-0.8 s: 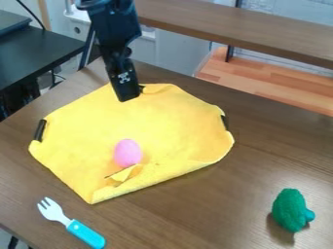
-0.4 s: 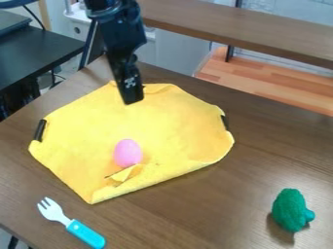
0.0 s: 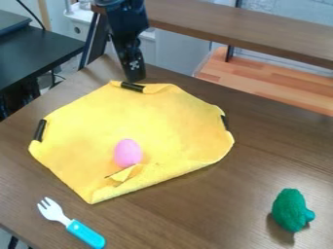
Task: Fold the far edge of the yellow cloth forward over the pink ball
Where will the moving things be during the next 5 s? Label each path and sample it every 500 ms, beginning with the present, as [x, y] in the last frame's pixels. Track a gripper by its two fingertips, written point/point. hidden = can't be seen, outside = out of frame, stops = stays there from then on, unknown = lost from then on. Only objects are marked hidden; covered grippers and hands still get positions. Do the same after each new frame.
yellow cloth: [130, 137] [130, 137] [130, 137] [130, 137] [130, 137] [130, 137] [130, 136] [131, 132] [131, 133] [128, 141] [128, 148]
black robot gripper: [136, 80]/[127, 66] [134, 74]/[127, 60] [131, 75]/[126, 61] [132, 79]/[129, 65] [135, 86]/[131, 72] [136, 93]/[132, 79] [137, 92]/[135, 83] [138, 83]/[136, 76] [144, 89]/[142, 83] [158, 118]/[156, 112] [162, 142]/[160, 135]

